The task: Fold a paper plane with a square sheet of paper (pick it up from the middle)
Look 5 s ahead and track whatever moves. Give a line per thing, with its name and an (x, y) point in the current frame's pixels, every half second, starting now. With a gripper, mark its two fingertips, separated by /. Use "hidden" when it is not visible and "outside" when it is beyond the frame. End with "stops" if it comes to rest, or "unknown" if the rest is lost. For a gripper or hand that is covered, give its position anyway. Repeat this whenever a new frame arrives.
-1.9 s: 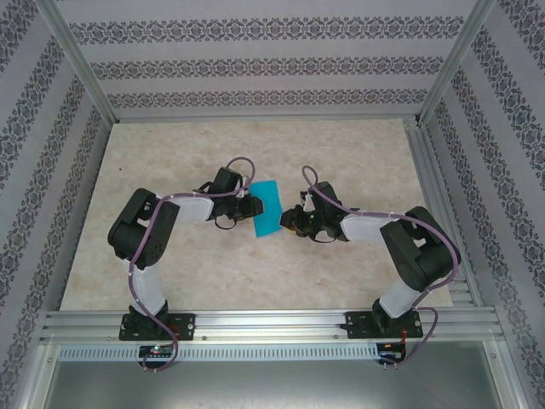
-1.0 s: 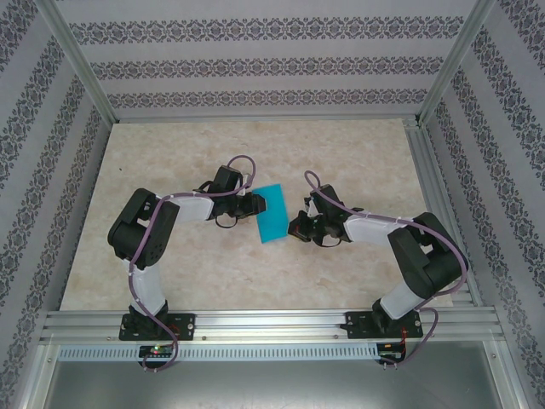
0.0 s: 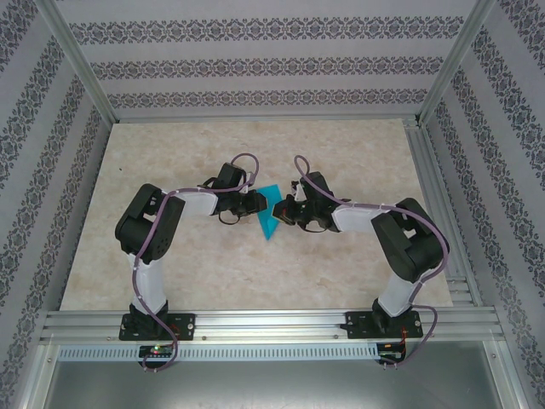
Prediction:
robot's right gripper: (271, 215)/(272, 215) (267, 215)/(267, 215) (267, 219)/(267, 219) (264, 218)/(264, 218) (264, 219)/(265, 219) (264, 220)/(264, 220) (264, 220)/(264, 220) (264, 219)/(264, 219) (260, 217)/(264, 220) (264, 219)/(264, 220) (264, 220)/(264, 220)

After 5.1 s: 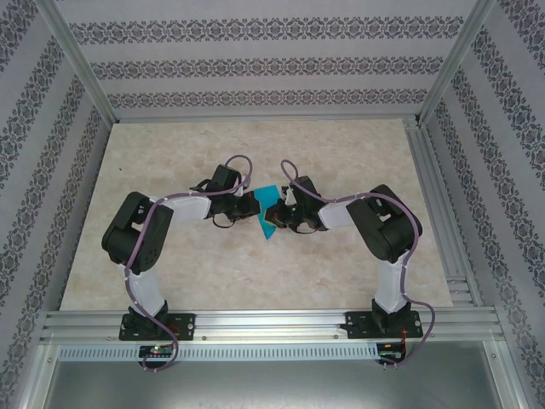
robot's right gripper: (264, 220)/(264, 220) (264, 220)/(264, 220) (264, 220)/(264, 220) (266, 219)/(266, 220) (266, 229)/(268, 230) (267, 233)/(269, 234) (264, 236)/(266, 237) (267, 239)/(268, 240) (266, 241)/(268, 242) (266, 239)/(268, 240) (261, 233)/(264, 234)

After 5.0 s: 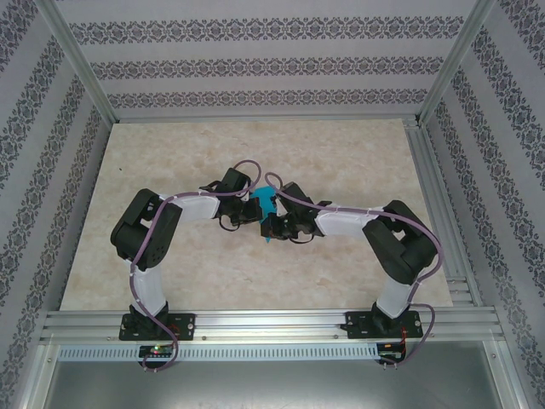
robot's right gripper: (261, 234)/(264, 234) (263, 240)/(265, 240) (266, 222)/(268, 223) (270, 224)/(271, 224) (271, 215)/(273, 216) (273, 214)/(275, 215) (277, 213)/(278, 213) (272, 209)/(274, 209) (275, 215)/(277, 216) (279, 210)/(281, 210) (282, 207)/(284, 208)

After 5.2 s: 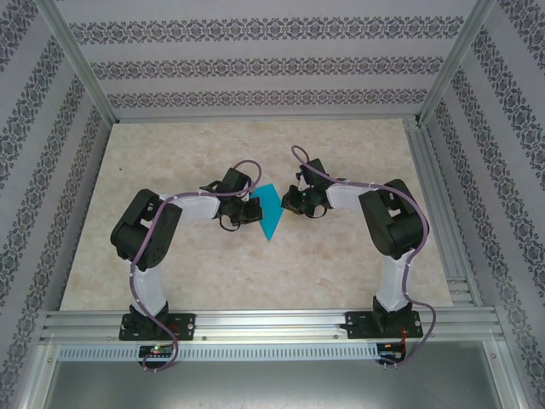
turquoise folded paper: (267, 208) (267, 209) (265, 209) (264, 209) (263, 209) (272, 198) (282, 199) (281, 203) stops
robot's left gripper: (260, 218)/(260, 218) (259, 218)/(259, 218) (258, 218)/(258, 218) (258, 218)/(258, 218) (257, 218)/(258, 218) (247, 206)/(260, 203) (243, 199)/(265, 201) (252, 205)/(272, 216) (264, 218)/(275, 228) (269, 217)/(279, 228) (269, 216)/(274, 222)
robot's right gripper: (282, 207)/(284, 208) (281, 205)/(288, 208) (277, 211)/(283, 214) (273, 209)/(278, 212) (272, 210)/(275, 212) (281, 199)/(281, 199) (285, 193)/(285, 193) (284, 207)/(285, 208) (283, 209)/(283, 210) (281, 208)/(282, 210) (285, 203)/(288, 210)

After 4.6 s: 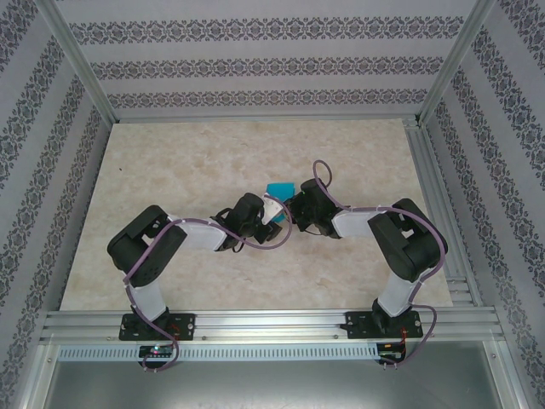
turquoise folded paper: (278, 205) (278, 205) (277, 205) (276, 205) (276, 206) (279, 207) (286, 210) (291, 212) stops
robot's left gripper: (269, 217)/(278, 226) (269, 217)/(274, 222) (268, 221)/(271, 225) (268, 218)/(271, 221) (269, 218)/(271, 220) (270, 220)/(273, 223) (269, 217)/(279, 228) (275, 215)/(284, 227) (272, 211)/(281, 222) (275, 217)/(280, 224) (278, 224)/(280, 227)
robot's right gripper: (281, 208)/(282, 211) (288, 201)/(291, 209) (288, 199)/(292, 206) (287, 200)/(292, 207) (284, 192)/(288, 200) (287, 192)/(287, 192) (302, 192)/(302, 192) (301, 195)/(301, 195) (304, 202)/(304, 202) (304, 201)/(304, 201) (302, 200)/(305, 206)

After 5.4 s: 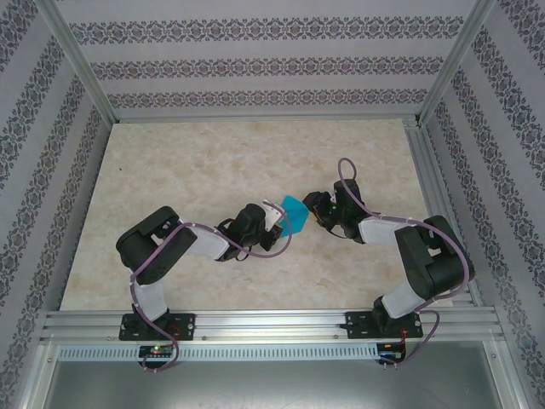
turquoise folded paper: (291, 216) (287, 216) (283, 216) (280, 216) stops
robot's left gripper: (279, 227)/(280, 228) (277, 225)/(278, 226) (275, 223)/(276, 224) stops
robot's right gripper: (303, 202)/(308, 211) (300, 199)/(308, 207) (287, 203)/(299, 210) (282, 208)/(292, 214) stops

